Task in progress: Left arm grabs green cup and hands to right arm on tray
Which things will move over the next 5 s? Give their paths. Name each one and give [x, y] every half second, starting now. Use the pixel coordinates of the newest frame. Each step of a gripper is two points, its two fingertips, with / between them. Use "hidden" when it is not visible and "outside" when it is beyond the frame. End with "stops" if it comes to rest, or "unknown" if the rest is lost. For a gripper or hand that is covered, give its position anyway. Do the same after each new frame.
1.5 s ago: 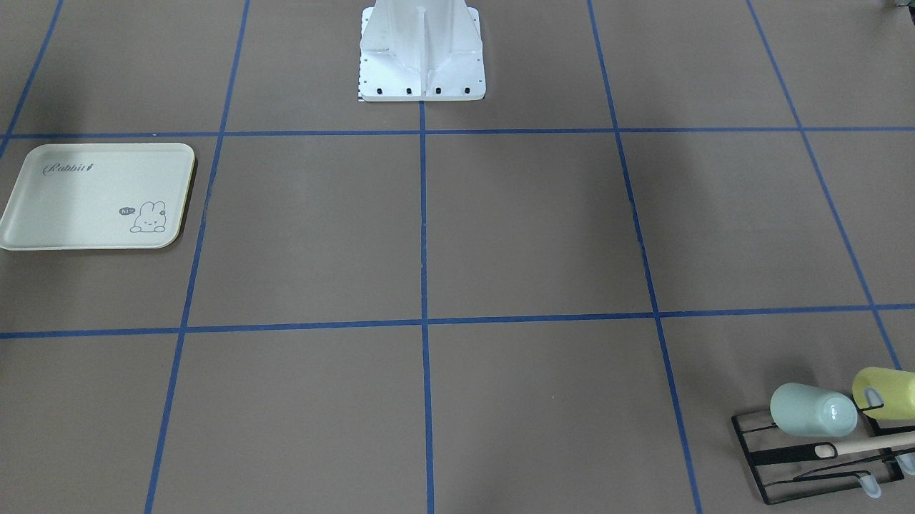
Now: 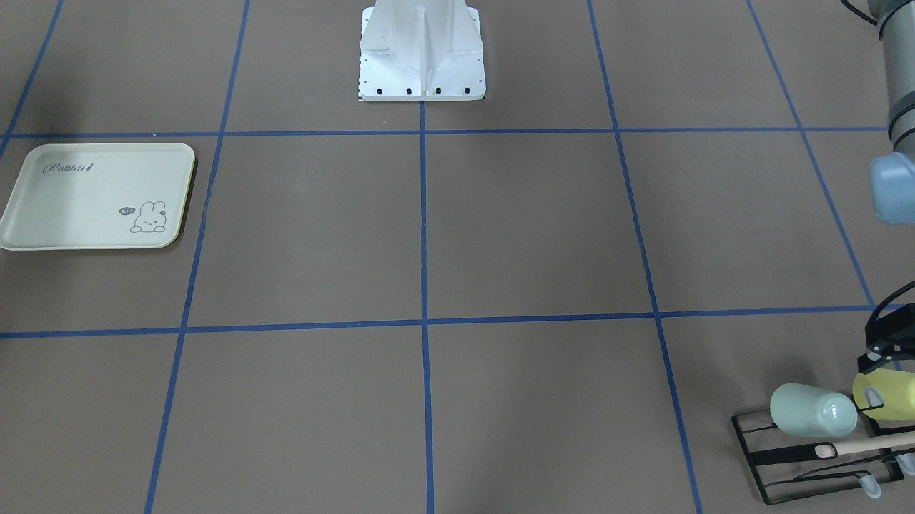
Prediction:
robot's left gripper: outside/[867, 367] [888, 409]/[819, 380] [879, 418]/[812, 390] [875, 420]/[808, 392] [862, 420]/[797, 394] [859, 419]/[795, 394] [859, 418]/[795, 394] [865, 420]/[800, 398] [864, 420]/[803, 401] [857, 419]/[804, 403] [853, 419]/[803, 403]

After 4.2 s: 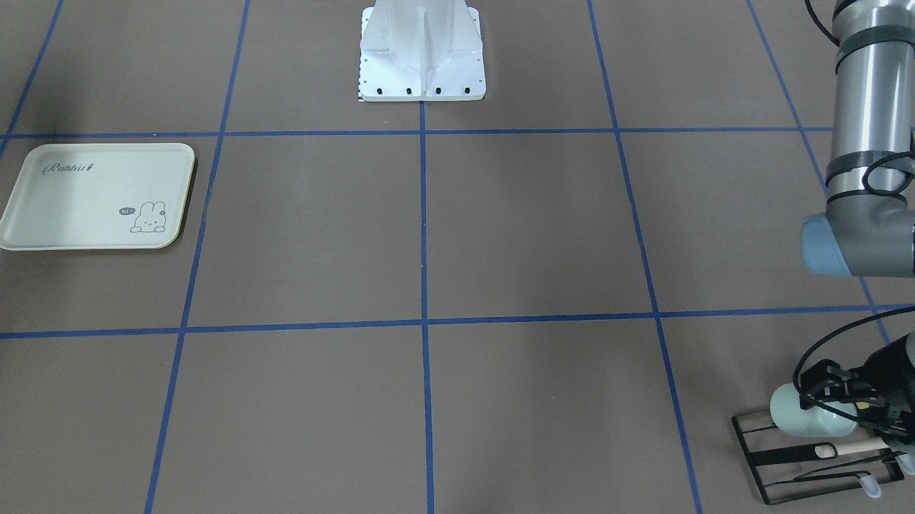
pale green cup: [812, 410] [812, 410] [811, 411] [811, 411] [828, 411] [846, 403] [866, 377] [860, 347] [816, 307] [734, 237] [651, 167]
robot's left gripper: [861, 420]/[804, 402] [855, 419]/[803, 402] [851, 418]/[804, 403] [850, 418]/[804, 404] [865, 422]/[817, 407] [888, 412]/[841, 395] outside/[879, 361] outside/[881, 339] [865, 305]/[828, 291] [789, 229]/[757, 213] [686, 167]/[660, 144]

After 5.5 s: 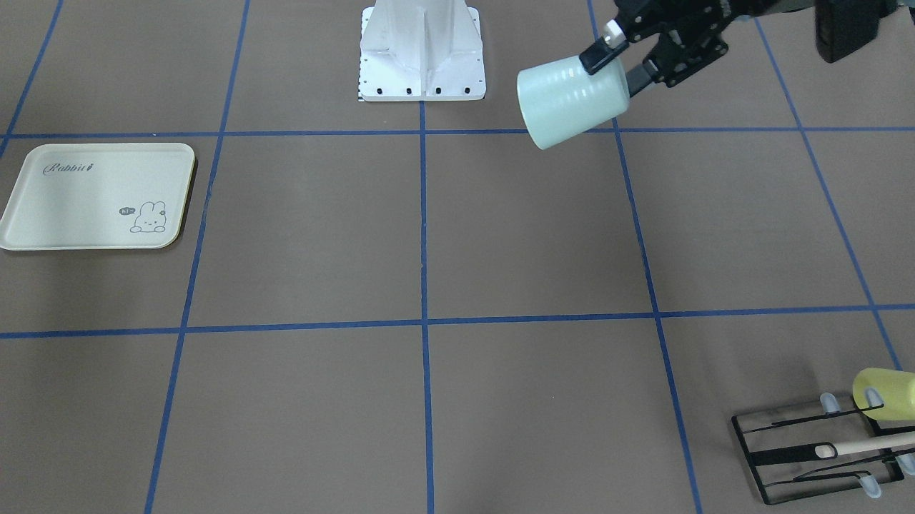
pale green cup: [572, 100] [478, 34] [440, 17] [408, 6] [390, 0] [389, 0] hidden hidden hidden hidden hidden
robot's left gripper: [610, 101]/[585, 72] [513, 40]/[489, 7] [478, 6]/outside outside outside outside outside outside stops
robot's right gripper: outside outside outside/[39, 69] outside/[186, 56] outside/[303, 15] outside outside outside outside outside outside

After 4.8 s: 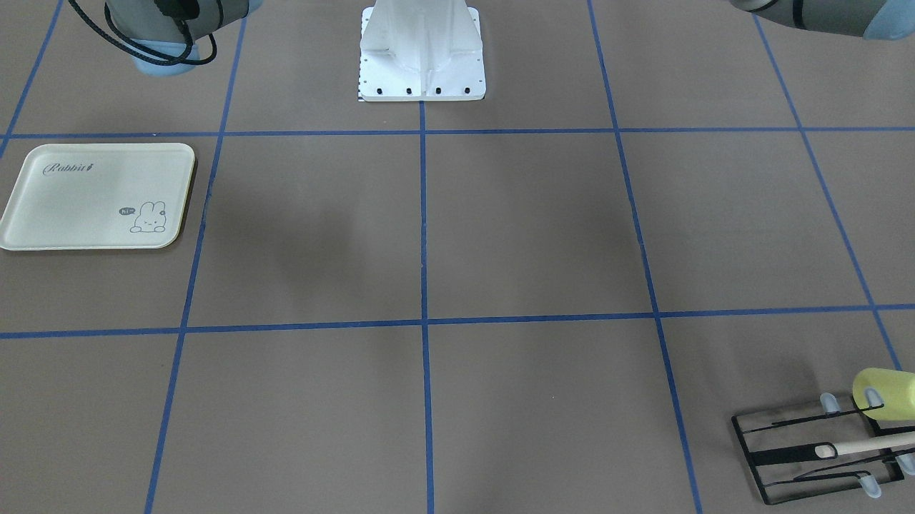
pale green cup: hidden hidden [376, 0] [372, 0] [347, 12] [239, 87] [132, 162] [40, 226] hidden hidden hidden
robot's left gripper: outside outside outside outside outside [519, 63]/[480, 9] [621, 155]/[570, 122] [793, 200]/[727, 181] outside/[872, 174] outside outside
robot's right gripper: outside outside outside outside outside [295, 78]/[295, 80] [174, 181]/[173, 182] [33, 220]/[32, 221] outside outside outside

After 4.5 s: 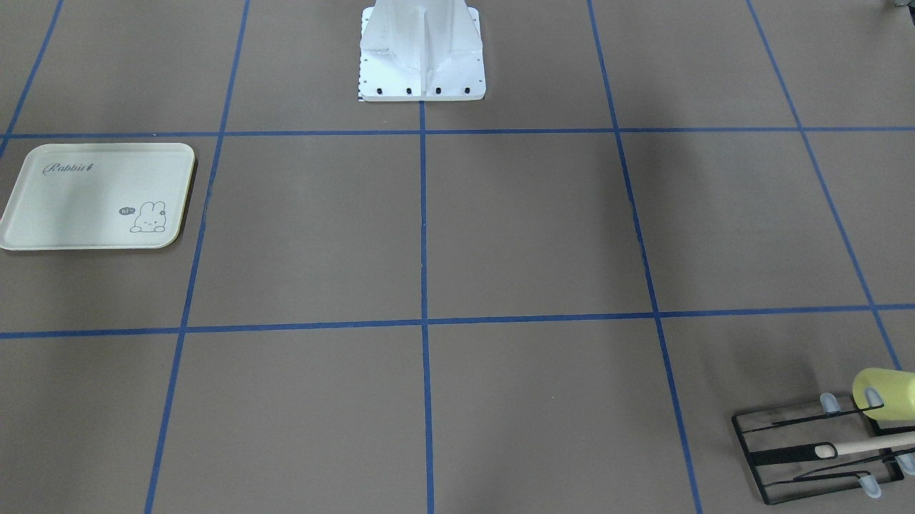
pale green cup: hidden hidden hidden [29, 187] [53, 183] [78, 180] [102, 176] stops
robot's right gripper: outside outside outside [49, 186]/[47, 186] [94, 180]/[92, 180] [120, 179]/[118, 179] [140, 180]/[104, 178] [93, 176]/[35, 178] outside outside outside

